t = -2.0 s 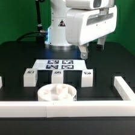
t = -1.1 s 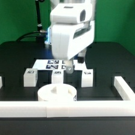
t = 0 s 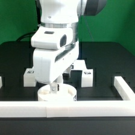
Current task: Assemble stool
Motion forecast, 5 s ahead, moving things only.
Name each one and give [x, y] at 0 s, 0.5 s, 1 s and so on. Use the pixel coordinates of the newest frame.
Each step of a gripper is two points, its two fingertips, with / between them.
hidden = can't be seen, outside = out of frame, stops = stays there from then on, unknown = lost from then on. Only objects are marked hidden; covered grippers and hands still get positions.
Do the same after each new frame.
round white stool seat: [57, 96] [57, 96] [58, 95] [58, 95] [78, 95] [94, 95] [105, 96] stops
gripper: [55, 91]/[64, 81] [57, 97]/[66, 86] [59, 94]/[64, 88] [59, 94]/[63, 89] [76, 94]/[79, 88] [98, 94]/[101, 89] [105, 94]/[108, 89] [104, 97]/[108, 87] [104, 81]/[108, 72] [80, 75]/[88, 66] [79, 75]/[93, 67]

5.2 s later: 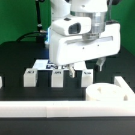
white stool leg with tags: [87, 78] [87, 78] [87, 78] [87, 78] [87, 78] [87, 78] [89, 76] [91, 69] [94, 64] [96, 66] [98, 62]
gripper: [76, 76]/[95, 71] [77, 77]/[100, 75] [76, 75]/[99, 75] [77, 72]/[98, 72] [78, 77]/[99, 76] [79, 80]/[100, 80] [83, 81]/[94, 81] [82, 81]/[92, 80] [89, 62]/[100, 61] [91, 69]/[103, 68] [92, 57]/[105, 56]

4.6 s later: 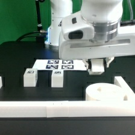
round white stool seat: [105, 95] [105, 95] [105, 95] [105, 95] [105, 95] [105, 95] [105, 95] [104, 95] [103, 95] [101, 95] [101, 95]
white stool leg with tags: [96, 66] [98, 61] [106, 63] [110, 64] [117, 68] [119, 72] [120, 76] [119, 79] [116, 80] [113, 81] [111, 82]
gripper: [91, 68]/[102, 67] [92, 58]/[105, 57] [101, 56]/[114, 55] [103, 58]/[116, 56] [113, 63]/[126, 61] [113, 66]/[127, 64] [114, 70]/[127, 68] [113, 74]/[126, 72] [110, 74]/[123, 72] [103, 75]/[129, 72] [101, 67]/[128, 64]

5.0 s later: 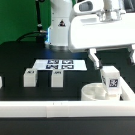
round white stool seat: [101, 95] [101, 95] [101, 95] [101, 95] [101, 95] [101, 95] [101, 95] [102, 95] [104, 95] [106, 95] [106, 95]
white stool leg with tags: [111, 82] [111, 82] [111, 82] [111, 82] [111, 82] [111, 82] [111, 82] [111, 82] [110, 82] [114, 82] [116, 82]
gripper: [101, 67]/[128, 64] [100, 64]/[126, 61] [99, 65]/[124, 62] [103, 68]/[126, 62] [106, 70]/[121, 62] [114, 72]/[112, 64] [118, 77]/[106, 68] [114, 77]/[107, 71] [109, 76]/[109, 71] [108, 75]/[118, 72] [109, 75]/[123, 74]

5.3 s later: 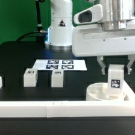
white stool leg with tags: [116, 82] [116, 82] [120, 82] [121, 83] [121, 83] [121, 83] [121, 83] [121, 83] [121, 84] [121, 84] [120, 85]
gripper: [109, 74]/[124, 74] [112, 72]/[123, 73] [119, 72]/[125, 75] [112, 67]/[133, 69] [106, 69]/[134, 66] [113, 70]/outside [117, 73]/[132, 67] [124, 74]/[125, 69] [125, 76]/[119, 71] [127, 82]/[119, 76] [123, 80]/[119, 76]

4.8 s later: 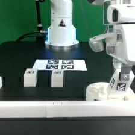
white stool leg with tags: [120, 85] [120, 85] [119, 85] [121, 85] [121, 84] [117, 84] [115, 83] [114, 83] stops
gripper: [123, 80]/[119, 77] [123, 80]/[120, 76] [120, 80]/[125, 77] [117, 81]/[129, 79] [114, 81]/[129, 80] [109, 79]/[123, 80] [111, 78]/[118, 80] [120, 77]/[120, 80] [116, 69]/[124, 72] [110, 66]/[131, 64] [101, 64]/[130, 60]

